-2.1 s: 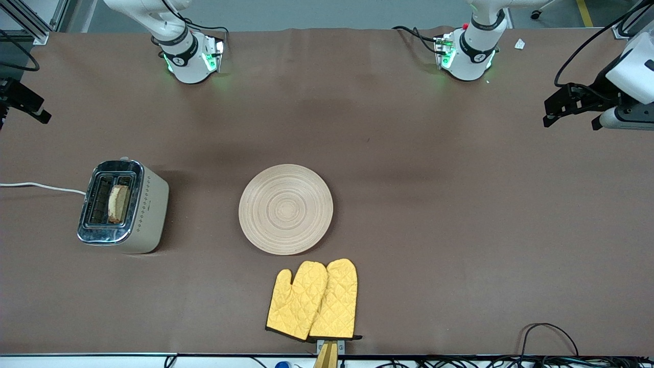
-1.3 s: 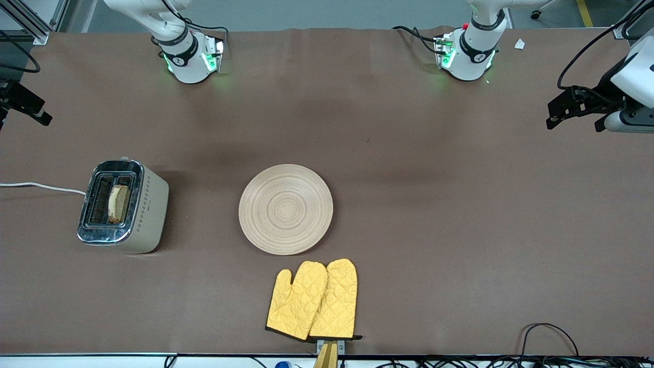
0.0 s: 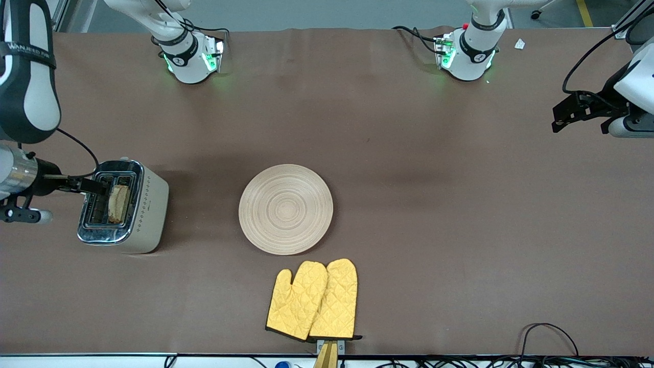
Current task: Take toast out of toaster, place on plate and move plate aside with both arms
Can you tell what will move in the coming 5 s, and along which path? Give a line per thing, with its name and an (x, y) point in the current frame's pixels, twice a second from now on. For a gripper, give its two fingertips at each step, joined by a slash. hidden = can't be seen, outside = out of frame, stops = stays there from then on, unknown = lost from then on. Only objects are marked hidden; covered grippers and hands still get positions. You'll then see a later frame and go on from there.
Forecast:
slice of toast: (119, 204) (119, 204) (118, 204) (117, 203) (121, 187) (178, 187) (240, 194) (278, 197) (271, 203) stops
robot's left gripper: (556, 129)/(602, 130) (554, 127)/(600, 129) (553, 127)/(599, 129) (553, 127)/(600, 128) (554, 126)/(601, 128) (554, 126)/(601, 128) (554, 126)/(600, 128) (553, 127)/(600, 129) (553, 128)/(599, 129) (542, 132)/(586, 135) (521, 149)/(560, 153)
robot's right gripper: (69, 187)/(102, 191) (84, 201)/(115, 205) (99, 206)/(116, 208) (107, 207)/(110, 207) (107, 185)/(109, 185) (173, 181)/(175, 181) (230, 196)/(232, 196) (273, 199)/(276, 200) (236, 210)/(253, 215) (171, 216)/(201, 220) (83, 189)/(118, 191)

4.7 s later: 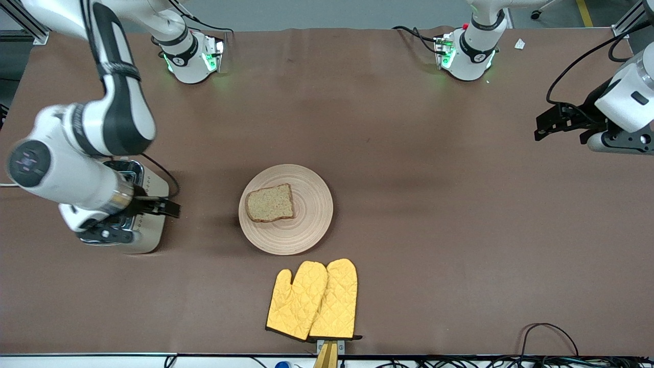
slice of toast: (271, 203) (271, 203) (271, 203) (271, 203) (271, 203) (271, 203) (271, 203) (269, 207) (266, 216) (287, 243) (348, 262)
round wooden plate: (286, 209) (286, 209) (286, 209) (286, 209) (286, 209) (286, 209) (286, 209) (285, 210) (284, 217) (307, 242) (371, 262)
robot's left gripper: (537, 137)/(580, 140) (502, 160)/(536, 165) (453, 194)/(475, 198) (395, 210)/(412, 214) (359, 213)/(370, 215) (337, 209)/(345, 210) (328, 208)/(336, 209) (323, 207)/(329, 208) (324, 212)/(325, 212) (339, 233)/(341, 234) (426, 251)/(427, 251)
robot's right gripper: (142, 211)/(174, 214) (61, 172)/(95, 174) (31, 130)/(68, 132) (4, 109)/(48, 111) (8, 115)/(52, 117) (4, 114)/(48, 117) (12, 115)/(57, 117) (6, 120)/(52, 122) (6, 125)/(51, 127) stops

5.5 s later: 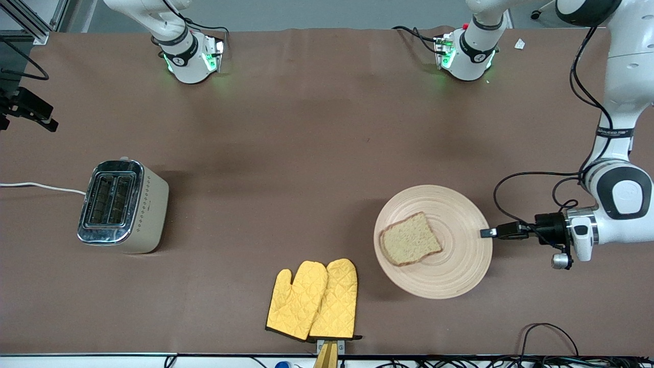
slice of toast: (411, 239) (428, 233) (446, 228) (463, 222) stops
round wooden plate: (433, 241) (449, 235) (466, 230) (481, 224) stops
robot's left gripper: (482, 234)/(482, 235) (509, 218)/(509, 218) (520, 215)/(520, 216) (527, 217)/(527, 218) (553, 221)/(560, 227) (560, 226)/(575, 232) (538, 217)/(567, 219) (513, 191)/(553, 191) (552, 165)/(600, 167) (554, 120)/(603, 120) (547, 103)/(593, 104)

